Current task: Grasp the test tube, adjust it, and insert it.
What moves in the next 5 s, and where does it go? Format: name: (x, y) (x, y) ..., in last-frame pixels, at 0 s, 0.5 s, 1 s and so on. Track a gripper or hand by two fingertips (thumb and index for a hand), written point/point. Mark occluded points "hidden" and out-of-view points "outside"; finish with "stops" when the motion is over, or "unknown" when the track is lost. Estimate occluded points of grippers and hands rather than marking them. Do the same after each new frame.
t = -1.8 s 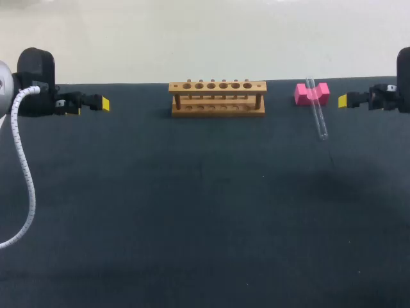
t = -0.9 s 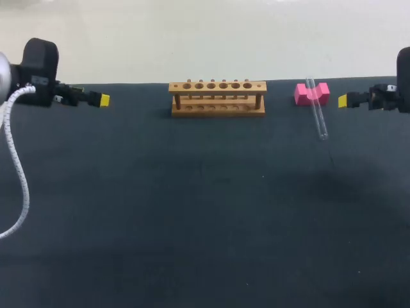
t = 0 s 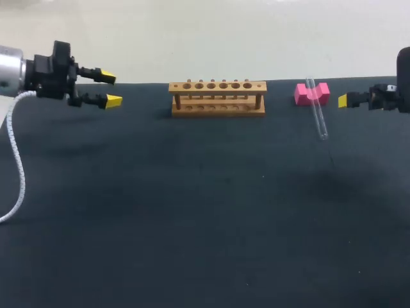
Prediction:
robot's left gripper: (113, 74)/(118, 95) (129, 77)/(131, 97) (131, 75)/(134, 95) stops
robot's right gripper: (343, 98)/(371, 100) (343, 98)/(371, 100) (343, 98)/(371, 100) (343, 98)/(371, 100) (336, 95)/(365, 94) (308, 87)/(338, 85) (295, 80)/(327, 79) (306, 88)/(339, 85) (308, 90)/(343, 85) (308, 90)/(344, 85) (312, 92)/(348, 87)

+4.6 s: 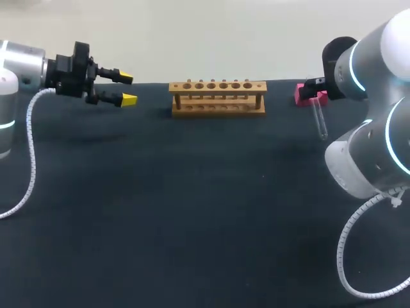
robot's right gripper: (308, 90)/(344, 84) (314, 93)/(350, 87) (317, 96)/(352, 87) (322, 98)/(356, 88) (313, 98)/(347, 92) (301, 98)/(335, 93) (300, 98)/(333, 95) (302, 100)/(335, 97) (302, 102)/(334, 99) (302, 102)/(331, 100) (311, 102)/(323, 101)

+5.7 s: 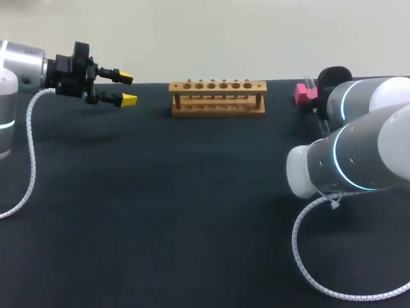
clear glass test tube: (317, 107) (319, 98) (317, 92) (317, 91) (314, 90) (297, 91) (269, 92) (248, 93) (238, 97) stops
robot's right gripper: (311, 99)/(319, 98) (313, 92)/(321, 92) (310, 85)/(318, 84) (310, 84)/(319, 84) (310, 84)/(319, 84) (292, 82)/(300, 82) (265, 86)/(273, 86) (244, 87)/(253, 88) (235, 92)/(244, 93) (232, 93)/(240, 93) (231, 94)/(239, 95)

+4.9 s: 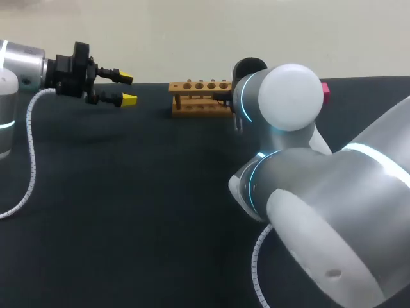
clear glass test tube: (236, 98) (236, 100) (237, 101) (238, 102) (240, 99) (243, 92) (245, 85) (250, 82) stops
human hand: outside outside outside outside outside outside outside outside outside (268, 55)/(250, 38) (264, 61)/(245, 50)
robot's right gripper: (231, 93)/(239, 94) (231, 96)/(239, 97) (232, 99)/(240, 99) (231, 101)/(239, 102) (232, 102)/(240, 103) (233, 94)/(241, 96) (238, 86)/(247, 87) (244, 82)/(253, 83) stops

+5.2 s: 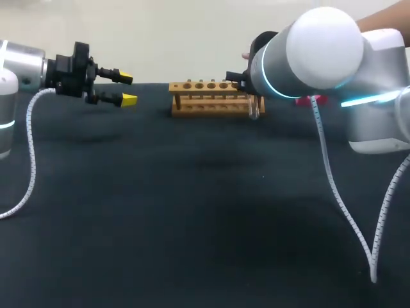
clear glass test tube: (252, 81) (251, 84) (246, 90) (240, 94) (234, 97) (233, 98) (233, 100) (233, 102) (233, 103) (232, 102) (234, 95)
robot's right gripper: (246, 82)/(255, 83) (246, 81)/(254, 83) (241, 86)/(250, 87) (231, 92)/(240, 92) (230, 93)/(238, 93) (231, 93)/(239, 93) (230, 95)/(238, 95) (229, 99)/(237, 99) (229, 102)/(237, 102) (228, 102)/(236, 102) (229, 96)/(238, 97)

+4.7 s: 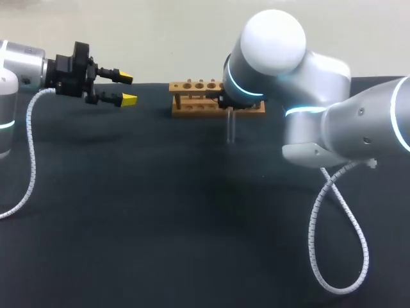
clear glass test tube: (231, 101) (236, 92) (239, 89) (241, 89) (240, 87) (240, 87) (239, 90) (233, 93) (233, 96) (233, 99) (233, 102)
human hand: outside outside (261, 65)/(246, 53) (258, 67)/(242, 54) (270, 68)/(255, 55) outside outside outside outside outside outside
robot's right gripper: (227, 101)/(235, 102) (231, 92)/(239, 93) (236, 87)/(245, 88) (236, 85)/(245, 86) (236, 85)/(245, 87) (236, 85)/(245, 87) (236, 88)/(244, 88) (230, 91)/(238, 91) (230, 96)/(238, 96) (229, 100)/(237, 100) (229, 103)/(237, 103)

